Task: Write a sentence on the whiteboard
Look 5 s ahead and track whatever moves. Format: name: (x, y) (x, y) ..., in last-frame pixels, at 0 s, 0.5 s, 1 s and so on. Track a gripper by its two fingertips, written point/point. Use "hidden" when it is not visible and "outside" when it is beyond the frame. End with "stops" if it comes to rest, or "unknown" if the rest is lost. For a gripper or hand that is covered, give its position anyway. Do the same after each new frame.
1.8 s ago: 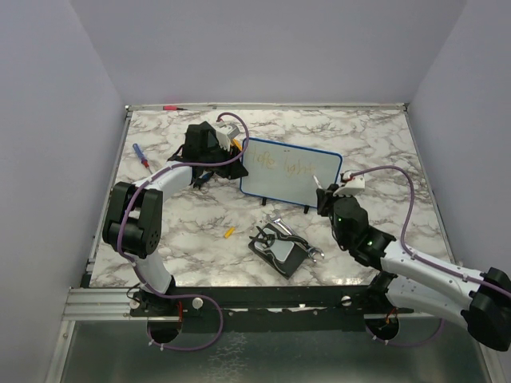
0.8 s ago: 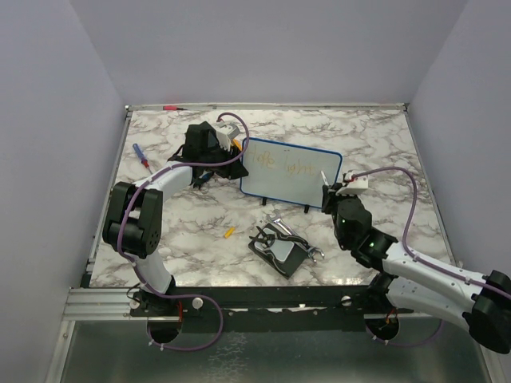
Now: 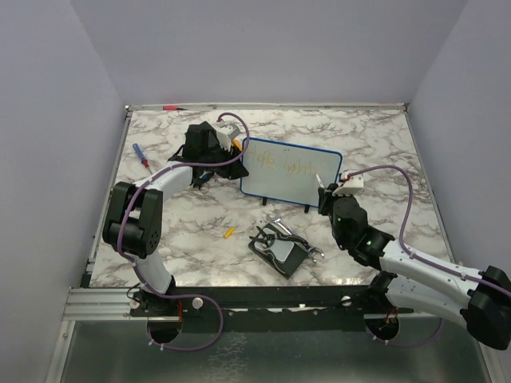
white marker: (323, 189) (328, 191) (328, 194) (327, 191) (319, 190) (296, 197) (272, 193) (264, 195) (265, 195) (269, 196) (273, 197)
robot's left gripper: (244, 170)/(248, 173) (244, 170)/(248, 173) (244, 170)/(248, 173) (243, 170)/(248, 173) (237, 168)/(245, 172) (233, 167)/(241, 170) (239, 170)/(244, 172) (242, 172)/(246, 173) stops
robot's right gripper: (323, 187)/(324, 187) (328, 189)/(329, 190) (328, 193)/(329, 193) (325, 192)/(326, 192) (323, 189)/(324, 189) (292, 197)/(293, 196) (267, 192)/(268, 192) (261, 195)/(262, 194) (261, 194)/(262, 194) (266, 194)/(267, 194) (270, 196)/(271, 196)

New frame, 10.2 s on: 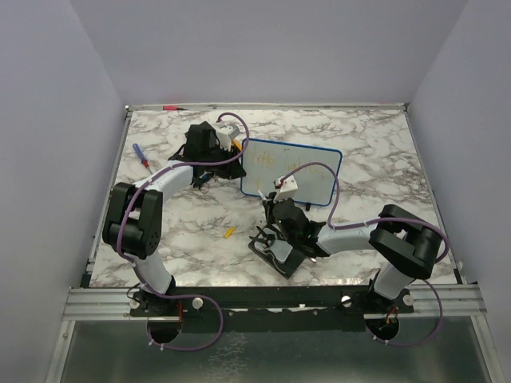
white marker: (267, 202) (268, 204) (272, 203) (275, 192) (274, 189) (275, 191) (275, 201) (273, 204) (276, 200) stops
robot's right gripper: (265, 200)/(266, 200) (268, 202)/(269, 202) (271, 203)/(272, 203) (272, 190)/(273, 189) (273, 186)/(274, 186) (275, 189)/(276, 189) (273, 200)/(274, 200) (273, 203)/(274, 202) (274, 198)/(275, 197) (277, 193)/(278, 193) (279, 197)/(280, 197)

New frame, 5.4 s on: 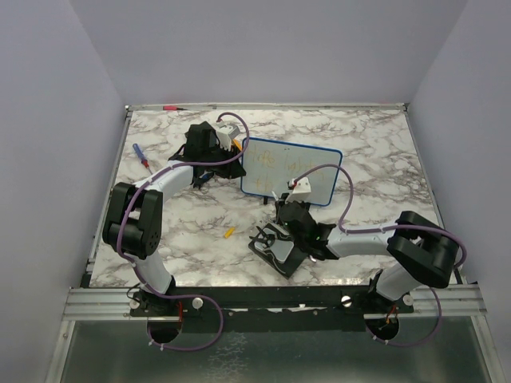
white marker: (279, 203) (279, 206) (283, 199) (285, 199) (287, 201) (289, 201) (288, 199) (285, 198) (285, 202) (287, 205) (294, 203)
robot's right gripper: (279, 201)/(280, 201) (279, 204)/(280, 204) (281, 198)/(282, 197) (283, 197)/(284, 196) (286, 200)/(287, 200) (290, 199)/(291, 199) (287, 194)/(288, 194) (283, 196)/(284, 196) (284, 200)/(285, 200) (287, 203)/(288, 203) (294, 203)/(295, 203)

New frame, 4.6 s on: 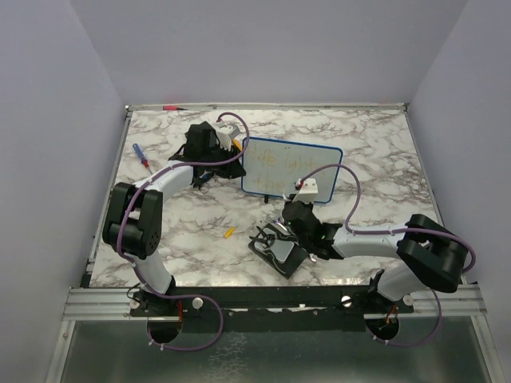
white marker: (287, 205) (296, 202) (302, 194) (303, 193) (303, 199) (303, 202) (306, 198) (306, 198) (306, 202) (306, 201) (310, 195)
robot's right gripper: (288, 203)/(289, 203) (295, 200)/(296, 200) (302, 191)/(303, 191) (302, 191)/(303, 191) (303, 200)/(304, 200) (303, 202)/(304, 202) (306, 196)/(307, 196) (306, 197)/(307, 197) (306, 201)/(307, 201) (307, 201)/(308, 201) (309, 193)/(310, 193)

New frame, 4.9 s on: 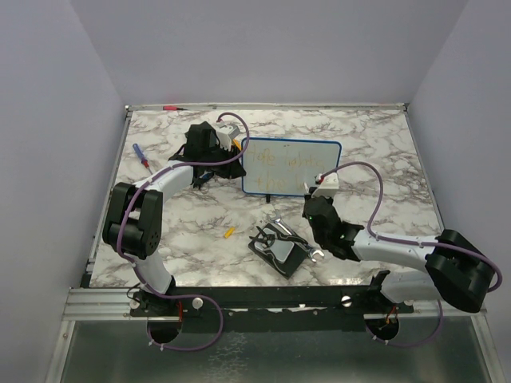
white marker: (309, 195) (312, 192) (314, 190) (318, 193) (316, 195) (315, 200) (317, 194) (318, 192) (318, 196) (321, 198) (325, 190)
robot's right gripper: (309, 193)/(310, 194) (311, 190)/(312, 190) (313, 189)/(314, 189) (317, 191)/(318, 191) (315, 193)/(316, 193) (315, 199)/(316, 199) (317, 192)/(318, 192) (317, 190)/(319, 190) (317, 195)/(318, 195) (321, 198)/(322, 198) (325, 188)/(326, 188)

